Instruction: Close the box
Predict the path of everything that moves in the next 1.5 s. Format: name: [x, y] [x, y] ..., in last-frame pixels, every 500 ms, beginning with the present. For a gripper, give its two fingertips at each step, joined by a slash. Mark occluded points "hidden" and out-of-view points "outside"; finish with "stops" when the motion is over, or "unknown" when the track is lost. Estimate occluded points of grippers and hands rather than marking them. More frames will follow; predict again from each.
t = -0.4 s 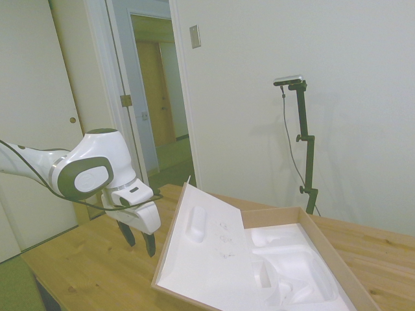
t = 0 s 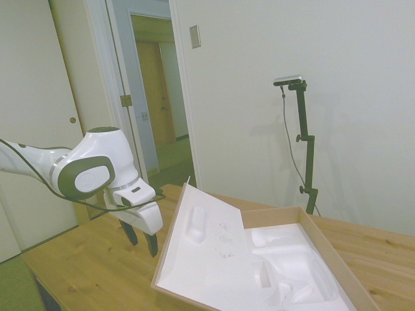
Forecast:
cardboard box lid: [208, 254] [208, 254] [236, 238] [309, 263]
robot gripper: [135, 245]/[154, 257] [154, 225]/[171, 237] [187, 198]/[209, 218] [254, 200]/[285, 226]

